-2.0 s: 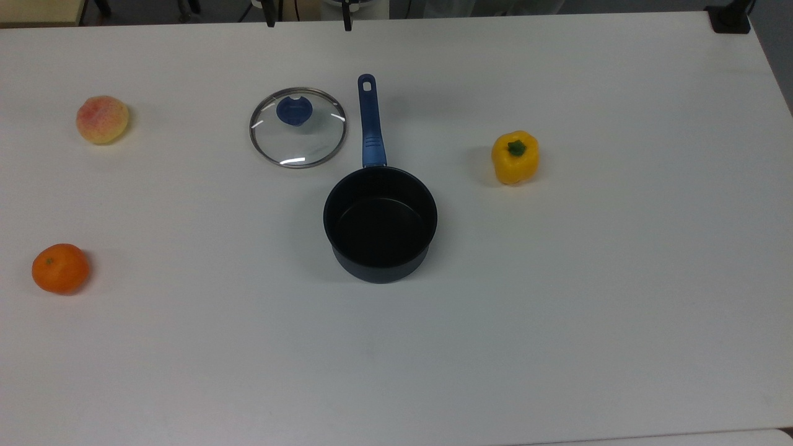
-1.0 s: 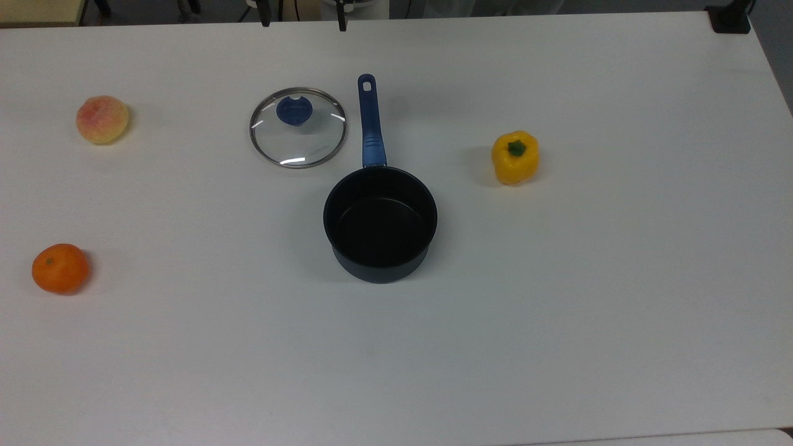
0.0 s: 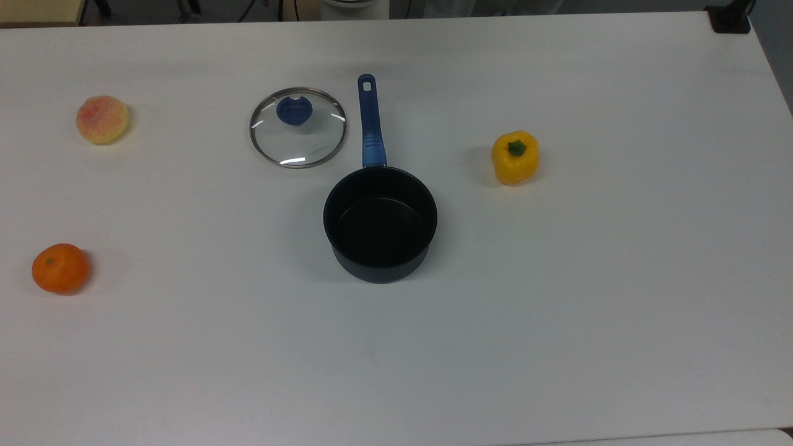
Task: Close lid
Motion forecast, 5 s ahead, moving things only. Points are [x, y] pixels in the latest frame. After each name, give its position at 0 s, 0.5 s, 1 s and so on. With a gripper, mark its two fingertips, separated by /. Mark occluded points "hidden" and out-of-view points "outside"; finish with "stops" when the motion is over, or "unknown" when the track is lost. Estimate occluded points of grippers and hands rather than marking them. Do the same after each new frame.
glass lid with blue knob: [297, 128] [297, 128] [297, 128] [297, 128] [297, 128] [297, 128] [298, 127] [293, 117] [277, 88] [298, 99] [339, 150]
black two-finger gripper: outside [266, 46]/[326, 40] [267, 77]/[325, 75] [269, 102]/[326, 103] [268, 107]/[322, 109] [270, 115]/[321, 116] [275, 117]/[315, 119] [269, 107]/[310, 108] [247, 72]/[296, 78] [267, 78]/[318, 90] [312, 128]/[359, 144]

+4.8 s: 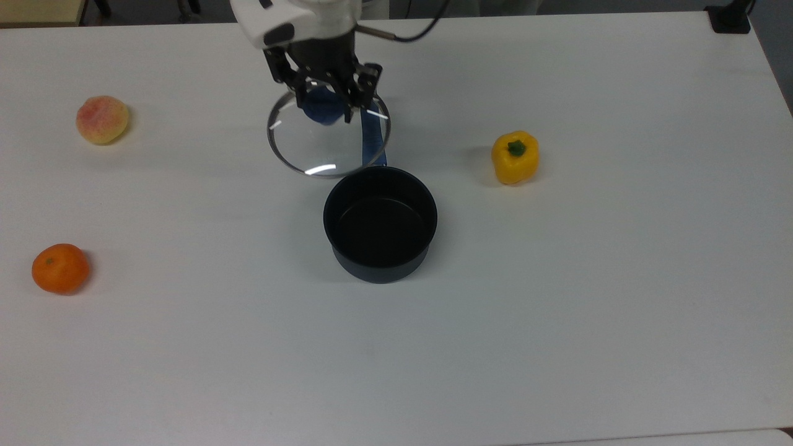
glass lid with blue knob: [328, 128] [355, 182] [377, 206] [382, 214] stops
black two-finger gripper: [300, 107]/[348, 121] [329, 157]/[375, 174] [352, 179]/[397, 196] [357, 187]/[401, 204] [356, 190]/[401, 207] [356, 192]/[400, 208] [352, 189]/[404, 207] [335, 147]/[397, 171] [312, 51]/[382, 74] outside [287, 27]/[364, 30]

